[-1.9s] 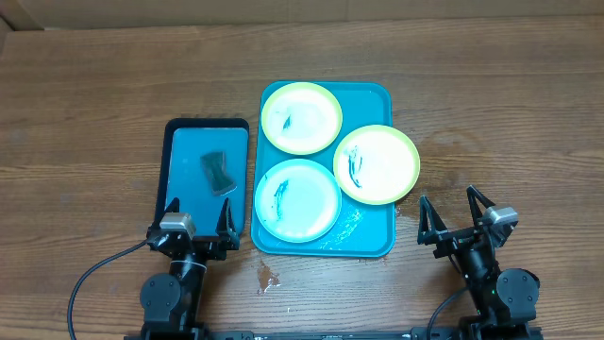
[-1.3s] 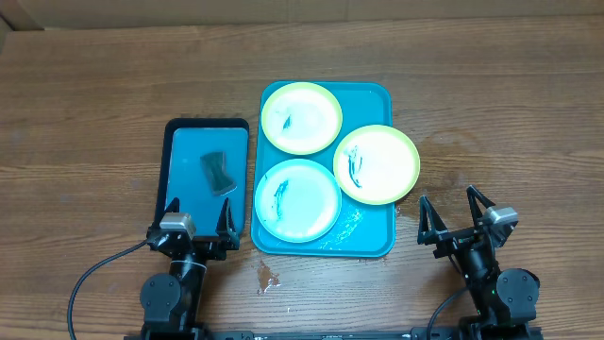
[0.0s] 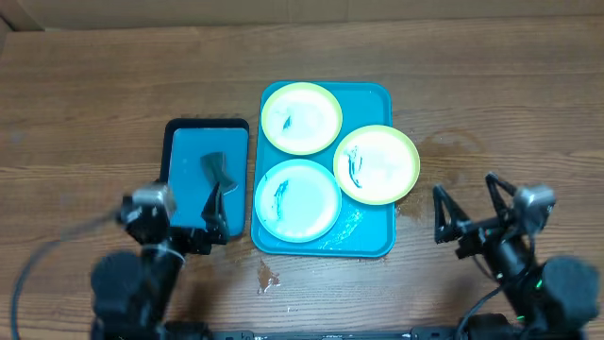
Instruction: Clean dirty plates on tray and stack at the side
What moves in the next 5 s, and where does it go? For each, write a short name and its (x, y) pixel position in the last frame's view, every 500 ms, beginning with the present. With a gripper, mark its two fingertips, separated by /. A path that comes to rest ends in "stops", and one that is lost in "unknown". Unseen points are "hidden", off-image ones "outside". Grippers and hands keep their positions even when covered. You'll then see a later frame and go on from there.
dark green sponge: (218, 173) (218, 173) (218, 173) (218, 174) (217, 178) (216, 182) (215, 181) (261, 169) (285, 186) (286, 186) (303, 202)
robot's left gripper: (164, 179)/(219, 181) (195, 157)/(245, 156) (179, 185)/(218, 172) (207, 187)/(222, 181) (215, 188)/(219, 186) (204, 173)/(221, 167) (214, 181)/(214, 181) (255, 153)/(255, 153) (290, 182)/(291, 182) (279, 175)/(279, 175) (313, 201)/(313, 201)
robot's right gripper: (437, 186)/(487, 175) (415, 154)/(461, 155) (354, 195)/(382, 198) (344, 201)/(374, 203) (335, 197)/(367, 203) (330, 204)/(352, 212) (324, 199)/(344, 207) (330, 203)/(330, 203) (336, 209)/(336, 209) stops

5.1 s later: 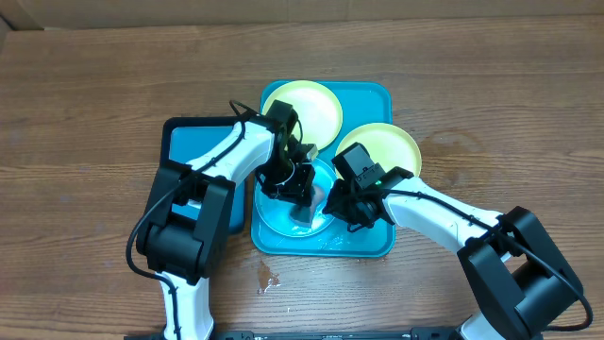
light blue plate: (296, 195) (298, 191) (301, 183) (302, 184) (297, 189) (294, 194) (294, 197) (295, 196) (296, 197) (297, 200) (279, 171)
yellow plate with long smear: (378, 161) (380, 160) (385, 158) stops
yellow plate with small smear: (302, 116) (304, 112) (309, 103) stops
dark green sponge: (307, 206) (272, 193) (282, 175) (301, 168) (286, 170) (270, 178) (298, 195) (279, 197) (247, 186) (216, 175) (210, 170)
robot's left gripper: (306, 203)/(306, 203) (260, 184)/(260, 184) (280, 159)/(280, 159) (311, 155)/(312, 155) (271, 169)/(271, 169) (274, 159)/(274, 159) (316, 188)/(316, 188) (263, 197)/(264, 197) (230, 166)/(231, 166) (196, 160)/(205, 158) (160, 130)/(191, 116)
robot's right gripper: (338, 212)/(338, 212) (336, 211)/(336, 211) (338, 208)/(339, 208) (340, 208)/(340, 208) (337, 208)/(337, 208) (337, 210)/(337, 210) (337, 211)/(337, 211) (337, 211)/(337, 211) (337, 211)/(337, 211) (336, 211)/(337, 211) (329, 164)/(329, 164)

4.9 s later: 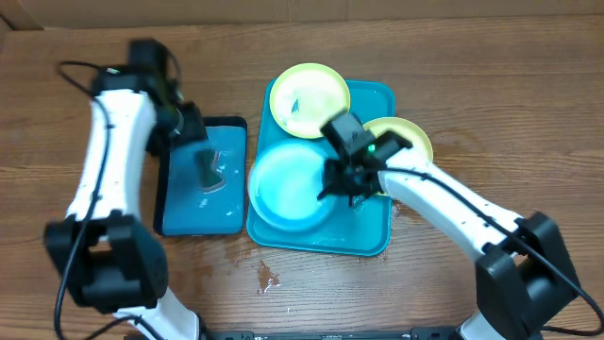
light blue plate: (293, 185) (219, 112) (188, 135) (194, 135) (199, 133) (203, 134) (275, 99) (420, 87) (465, 143) (474, 154) (474, 154)
robot's left gripper: (176, 147)/(202, 137) (122, 102)/(165, 81) (113, 106)/(166, 83) (113, 106)/(166, 83) (113, 106)/(166, 83) (113, 107)/(166, 83) (114, 108)/(166, 85) (115, 111)/(167, 87) (116, 113)/(168, 90) (126, 137)/(179, 117) (143, 149)/(188, 131)
robot's right gripper: (338, 186)/(338, 186) (272, 111)/(272, 111) (244, 127)/(244, 127) (244, 134)/(244, 134) (249, 132)/(249, 132) (251, 131)/(251, 131) (315, 100)/(315, 100) (506, 146)/(506, 146) (465, 168)/(476, 179) (425, 157)/(433, 159) (421, 164)/(436, 170)

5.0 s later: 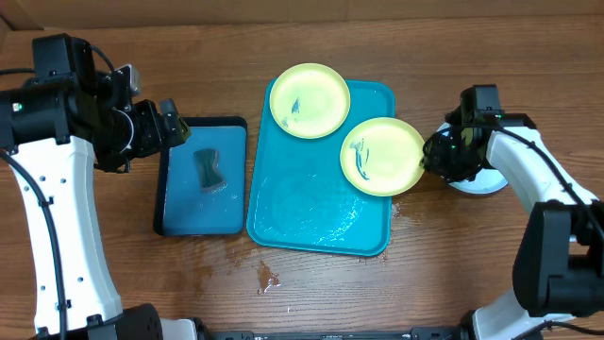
yellow plate with long smear: (383, 157) (378, 158) (358, 168) (334, 181) (320, 188) stops
dark green sponge: (210, 169) (210, 169) (210, 170) (210, 170) (208, 175) (204, 182) (203, 180) (246, 143) (306, 164) (301, 185) (318, 194)
robot's left gripper: (143, 149)/(188, 131) (143, 149)/(188, 131) (147, 155)/(193, 139) (182, 178)/(217, 166) (211, 180)/(212, 180) (197, 169)/(197, 169) (203, 191)/(203, 191) (242, 132)/(243, 132) (310, 170)/(310, 170) (290, 179)/(290, 179) (325, 188)/(325, 188)
robot's right gripper: (421, 164)/(436, 170) (420, 164)/(421, 164) (381, 171)/(381, 171) (363, 184)/(371, 185) (370, 182)/(378, 183) (370, 183)/(378, 184) (362, 174)/(375, 176) (357, 186)/(368, 188) (358, 191)/(359, 191) (359, 194)/(360, 194) (361, 196)/(361, 196)

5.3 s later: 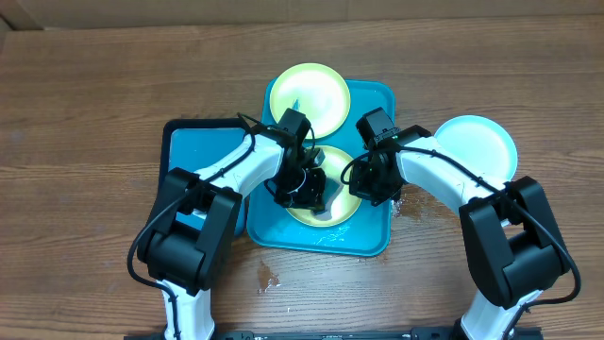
yellow plate with long smear: (321, 185) (311, 184) (315, 184) (316, 183) (315, 186) (314, 189) (314, 189) (311, 187) (310, 186) (314, 188) (299, 177)
dark green sponge: (327, 199) (286, 191) (315, 185) (328, 175) (308, 177) (297, 185) (319, 197) (286, 190) (263, 163) (223, 159) (210, 187)
robot's left gripper: (320, 209)/(320, 209) (273, 186)/(273, 186) (304, 180)/(304, 180) (328, 176)/(328, 176) (276, 181)/(277, 181) (303, 182)/(303, 182) (314, 210)/(314, 210) (268, 188)/(268, 188) (260, 162)/(260, 162) (192, 155)/(192, 155) (195, 188)/(213, 181)

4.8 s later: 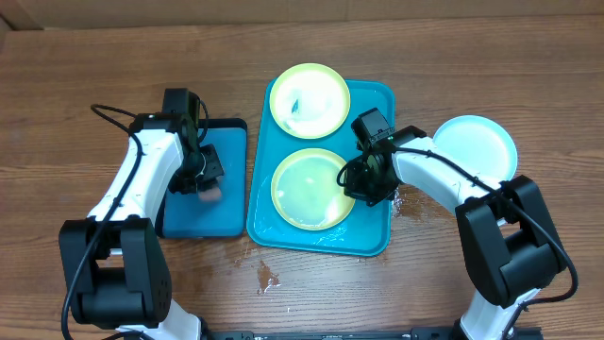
yellow plate with long smear: (314, 189) (277, 158) (210, 154) (186, 162) (192, 154) (192, 153) (193, 153) (195, 154) (242, 139) (425, 86) (484, 156)
robot's left gripper: (200, 185)/(208, 182) (171, 152)/(197, 141) (122, 92)/(177, 67) stops
robot's right gripper: (356, 197)/(356, 197) (334, 156)/(334, 156) (252, 144)/(252, 144) (238, 153)/(238, 153) (243, 150)/(243, 150) (243, 150)/(243, 150) (243, 150)/(243, 150) (243, 150)/(243, 150) (275, 146)/(275, 146) (505, 124)/(505, 124) (501, 178)/(510, 190)

